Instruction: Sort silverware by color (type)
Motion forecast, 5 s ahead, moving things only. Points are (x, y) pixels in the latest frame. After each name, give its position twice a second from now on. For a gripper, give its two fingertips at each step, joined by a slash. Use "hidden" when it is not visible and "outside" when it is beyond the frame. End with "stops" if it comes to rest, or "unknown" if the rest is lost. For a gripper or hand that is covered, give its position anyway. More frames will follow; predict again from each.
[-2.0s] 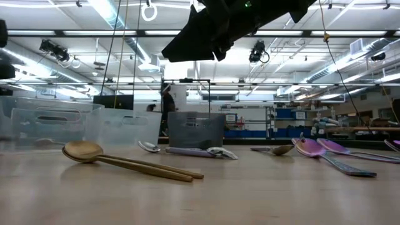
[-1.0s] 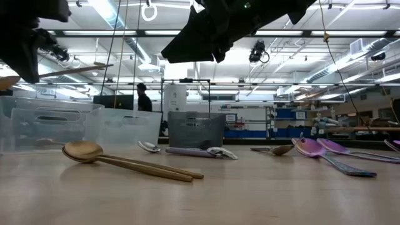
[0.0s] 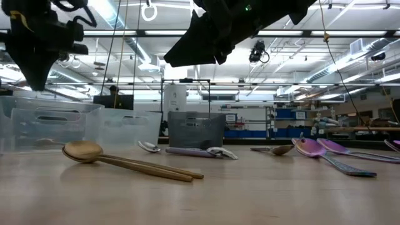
gold spoon: (51, 92) (54, 103) (56, 114) (51, 130) (41, 141) stops
robot's left gripper: (39, 91)/(37, 91) (35, 80)/(33, 80) (39, 103)/(38, 103) (48, 114)/(40, 115) (99, 76)/(86, 76) (114, 67)/(103, 65) (109, 82)/(97, 80) (115, 114)/(102, 116) (153, 126)/(144, 128) (170, 140)/(163, 145) (170, 149)/(162, 153)
robot's right gripper: (167, 60)/(172, 65) (167, 61)/(172, 66) (166, 60)/(171, 65) (166, 60)/(171, 65) (166, 60)/(171, 65) (170, 65)/(175, 70) (169, 64)/(174, 69) (191, 76)/(195, 79) (200, 86)/(204, 87) (210, 97)/(215, 97) (210, 98)/(215, 98)

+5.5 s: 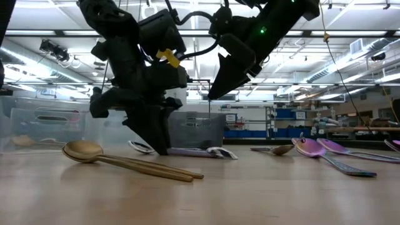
silver spoon with lavender handle: (171, 151) (143, 148) (137, 119) (134, 81) hidden (225, 166) stops
robot's left gripper: (157, 166)/(155, 167) (129, 151)/(126, 152) (131, 120)/(128, 119) (130, 79)/(128, 79) (120, 71)/(120, 71) (121, 71)/(120, 71) (124, 84)/(120, 83) (116, 79)/(110, 77) (113, 81)/(107, 80) (105, 83)/(99, 81) (38, 70)/(20, 64)
robot's right gripper: (210, 98)/(215, 98) (209, 97)/(214, 97) (208, 95)/(214, 94) (208, 95)/(213, 94) (208, 95)/(213, 94) (208, 96)/(212, 97) (209, 116)/(215, 116) (274, 137)/(270, 133) (287, 144)/(278, 132) (287, 158)/(279, 144) (292, 155)/(291, 154)

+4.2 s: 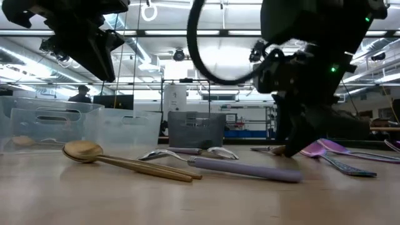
metal spoon with grey-purple handle: (274, 150) (274, 147) (275, 144) (272, 136) (260, 109) (243, 87) (207, 83) (193, 105) hidden hidden hidden
robot's left gripper: (113, 81)/(106, 80) (72, 82)/(61, 78) (43, 62)/(25, 57) (58, 50)/(43, 44) (61, 44)/(46, 37) (60, 46)/(45, 39) stops
robot's right gripper: (288, 156)/(280, 142) (289, 158)/(283, 149) (292, 152)/(292, 151) (284, 128)/(283, 128) (274, 110)/(273, 109) (253, 81)/(253, 80) (213, 77)/(213, 76) (194, 99)/(194, 99) (197, 117)/(197, 116) (198, 116)/(198, 114) (196, 89)/(198, 87)

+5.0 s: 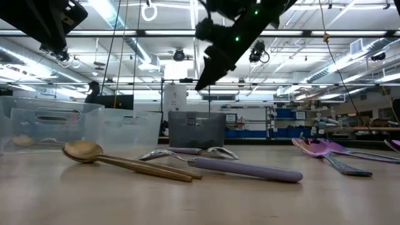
robot's left gripper: (62, 47)/(47, 41) (68, 48)/(54, 43) (76, 51)/(64, 46) (76, 51)/(64, 46) (75, 52)/(62, 47) (74, 54)/(62, 49) (78, 55)/(66, 51) stops
robot's right gripper: (196, 89)/(198, 87) (196, 74)/(198, 73) (220, 79)/(219, 79) (264, 100)/(261, 99) (285, 100)/(280, 99) (321, 117)/(316, 116) (351, 132)/(347, 134) (344, 137)/(344, 142) (323, 131)/(325, 138) (315, 140)/(318, 146) (308, 142)/(310, 146)

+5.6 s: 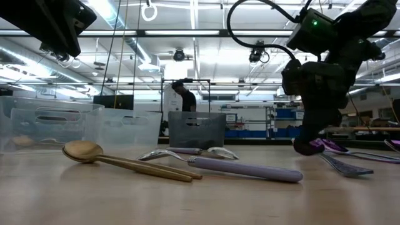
iridescent rainbow spoon: (327, 157) (269, 140) (230, 122) (212, 98) (205, 85) (203, 80) (201, 74) (199, 68) (197, 62) (197, 55) (196, 48)
robot's left gripper: (77, 55)/(65, 50) (77, 55)/(66, 50) (99, 54)/(93, 50) (118, 64)/(113, 58) (130, 58)/(130, 53) (136, 58)/(137, 52) (149, 53)/(154, 44) (165, 75)/(174, 69) (185, 84)/(192, 76) (190, 88)/(190, 88) (186, 91)/(186, 91)
robot's right gripper: (301, 141)/(301, 141) (262, 115)/(262, 115) (243, 90)/(243, 90) (235, 68)/(235, 68) (234, 58)/(234, 58) (233, 52)/(233, 52) (233, 51)/(233, 51) (231, 40)/(231, 40) (230, 32)/(230, 32) (230, 19)/(230, 19) (231, 20)/(231, 27)

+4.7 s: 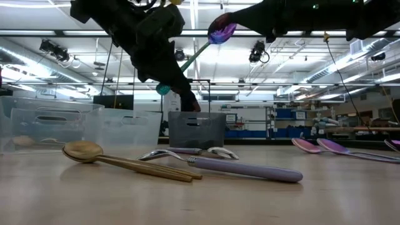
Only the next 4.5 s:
iridescent rainbow spoon: (198, 53) (196, 45) (161, 36) (136, 34) (115, 43) (122, 59) (128, 72) (134, 82) (139, 93) (135, 103)
robot's left gripper: (189, 89)/(189, 88) (182, 86)/(182, 86) (143, 76)/(143, 76) (108, 68)/(108, 68) (92, 75)/(92, 75) (95, 81)/(95, 81) (112, 93)/(111, 93) (117, 107)/(117, 107) (120, 112)/(120, 112) (113, 123)/(113, 123)
robot's right gripper: (230, 18)/(230, 19) (232, 29)/(232, 39) (237, 46)/(236, 60) (209, 51)/(211, 69) (168, 58)/(173, 75) (169, 63)/(173, 79) (170, 67)/(174, 82) (170, 67)/(174, 82) (171, 70)/(174, 84) (171, 72)/(174, 85)

